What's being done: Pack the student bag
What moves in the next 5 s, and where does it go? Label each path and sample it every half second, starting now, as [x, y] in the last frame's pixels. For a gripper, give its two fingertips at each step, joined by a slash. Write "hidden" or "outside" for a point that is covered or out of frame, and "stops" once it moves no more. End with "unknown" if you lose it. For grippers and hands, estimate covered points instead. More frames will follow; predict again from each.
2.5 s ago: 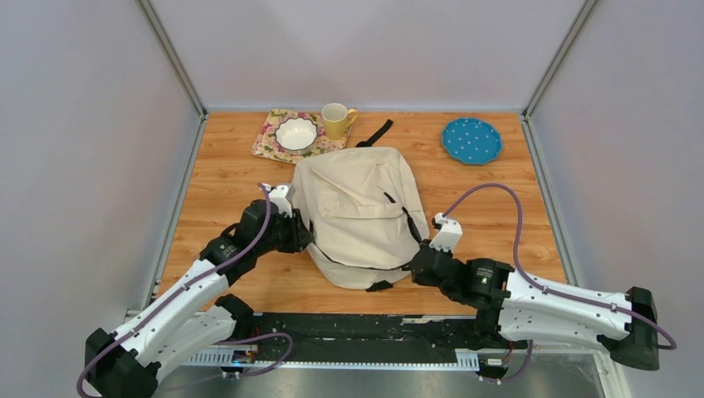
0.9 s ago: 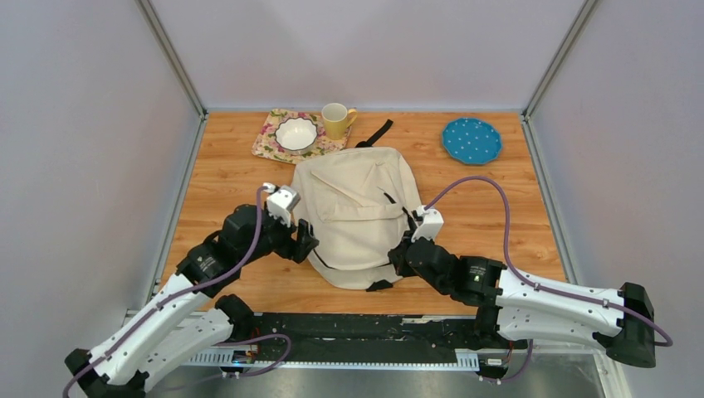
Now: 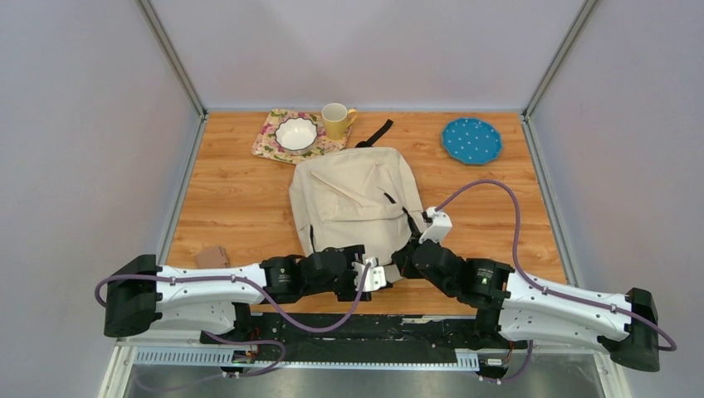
robot's left gripper: [362, 256]/[366, 283] [359, 267]/[359, 267] [342, 269]/[345, 278] [357, 251]/[369, 279] [374, 268]/[379, 285] [371, 276]/[371, 276] [354, 274]/[363, 294] [395, 259]/[404, 282] [392, 278]/[394, 285] stops
robot's right gripper: [394, 256]/[394, 256] [398, 256]/[398, 256] [410, 252]/[410, 252] [397, 258]/[397, 258] [404, 259]/[404, 259] [422, 255]/[422, 255] [414, 252]/[414, 252] [412, 256]/[412, 256] [411, 258]/[411, 258] [408, 256]/[408, 256] [410, 244]/[410, 244]

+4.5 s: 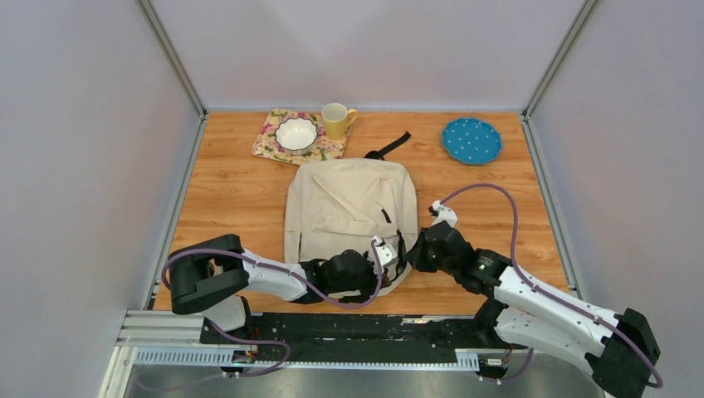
robot's left gripper: [391, 283]/[391, 283] [393, 282]/[393, 282] [392, 284]/[392, 284] [386, 290]/[386, 290] [376, 290]/[382, 304] [349, 254]/[365, 274] [343, 223]/[365, 237] [377, 211]/[399, 221] [373, 216]/[394, 222] [375, 217]/[388, 220] [381, 221]/[386, 223]
robot's right gripper: [407, 255]/[407, 255] [410, 244]/[410, 244] [411, 238]/[411, 238] [409, 231]/[409, 231] [404, 220]/[411, 220] [408, 224]/[424, 229] [407, 236]/[420, 243] [407, 225]/[416, 233] [409, 222]/[418, 229] [419, 228]/[428, 235] [422, 233]/[431, 240]

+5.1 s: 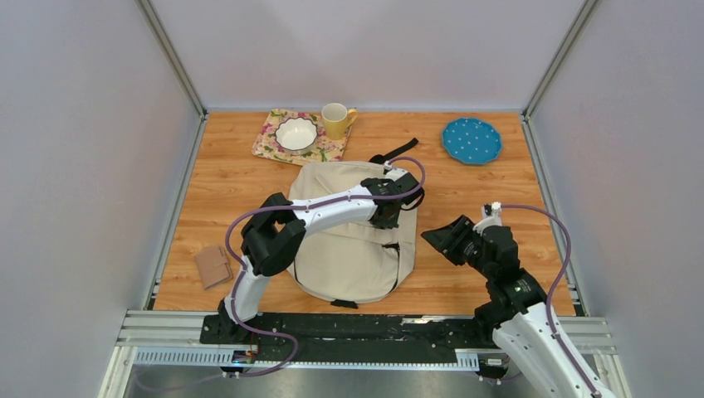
robot's right gripper: [423, 234]/[431, 241] [418, 240]/[427, 248] [405, 240]/[413, 248] [393, 231]/[401, 239] [385, 230]/[392, 238] [385, 231]/[390, 235] stops

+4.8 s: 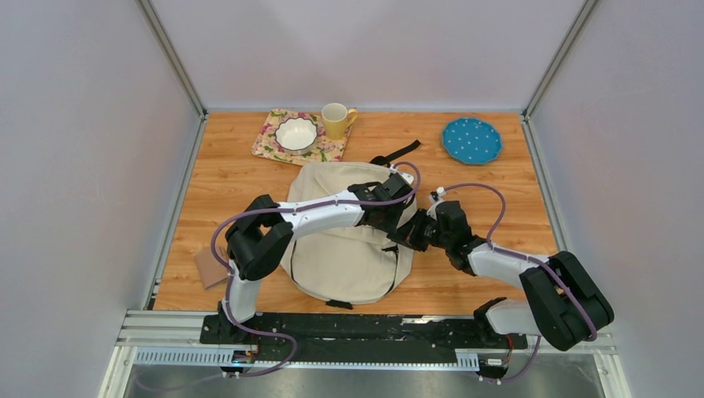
robot's left gripper: [389, 226]/[389, 226] [387, 223]/[387, 223] [373, 222]/[373, 222] [353, 220]/[353, 220] [307, 220]/[312, 221] [273, 232]/[296, 232] [280, 254]/[301, 251] [308, 259]/[325, 256] [297, 251]/[317, 250] [254, 243]/[279, 240] [244, 247]/[269, 243]
robot's right gripper: [388, 235]/[388, 235] [390, 234]/[390, 234] [390, 235]/[391, 235] [392, 234]/[392, 234] [391, 231]/[392, 232] [404, 225]/[417, 232] [407, 252]/[420, 259] [405, 256]/[413, 262] [413, 217]/[431, 228] [346, 201]/[367, 209] [327, 204]/[350, 211]

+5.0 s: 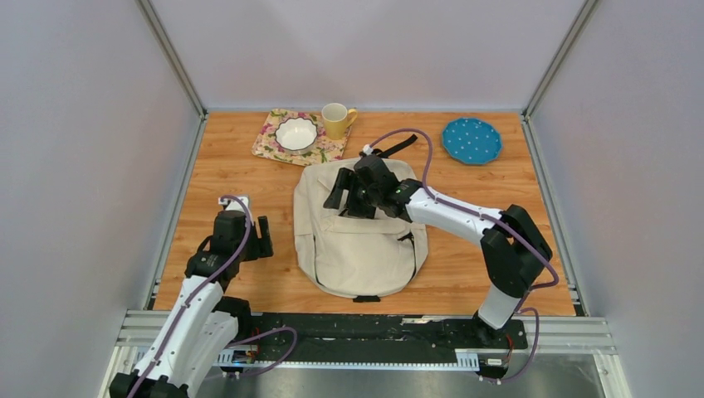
brown wallet: hidden hidden hidden hidden [214, 266] [224, 259] [238, 248] [248, 241] [250, 239] [252, 239] [285, 243]
robot's left gripper: [244, 247]/[269, 243] [242, 248]/[267, 244] [241, 248]/[267, 244] [199, 240]/[223, 225] [192, 278]/[210, 256] [205, 272]/[221, 251] [240, 257]/[249, 245] [242, 257]/[251, 244] [242, 253]/[250, 238] [245, 250]/[251, 238] [242, 241]/[250, 226]
robot's right gripper: [326, 204]/[349, 211] [309, 198]/[333, 201] [308, 177]/[335, 175] [303, 235]/[328, 228] [305, 241]/[329, 234] [300, 243]/[323, 236] [274, 242]/[296, 237] [255, 228]/[277, 224] [253, 227]/[272, 223] [264, 233]/[267, 233] [276, 230]/[277, 230]

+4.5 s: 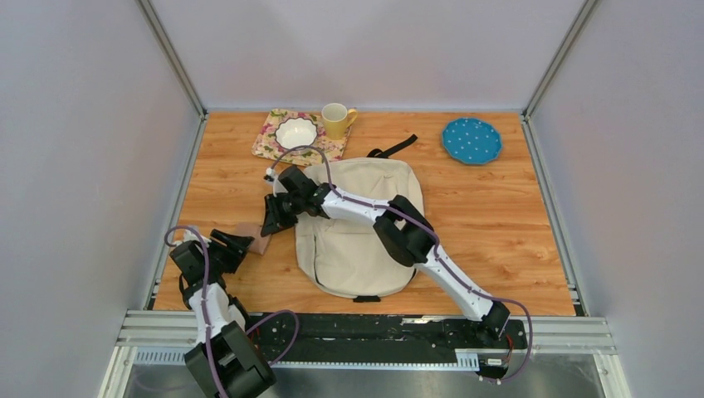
brown wallet: [252, 239] [287, 244] [323, 248] [355, 255] [363, 275] [368, 284] [369, 279] [370, 273] [358, 226] [364, 211] [373, 218]
robot's left gripper: [245, 250]/[252, 238] [241, 238]/[249, 223] [245, 190]/[259, 186] [305, 210]/[312, 218] [352, 240]/[353, 251] [362, 257]/[361, 270] [356, 275]/[354, 284] [358, 273]/[358, 273] [348, 232]/[348, 232] [354, 219]/[354, 219] [363, 225]/[363, 225]
robot's right gripper: [264, 233]/[267, 233] [278, 229]/[278, 229] [326, 219]/[326, 219] [371, 254]/[372, 253] [378, 270]/[378, 270] [382, 279]/[382, 278] [381, 278]/[381, 277] [383, 265]/[398, 243] [416, 245]/[441, 241] [382, 236]/[396, 236] [378, 227]/[391, 228]

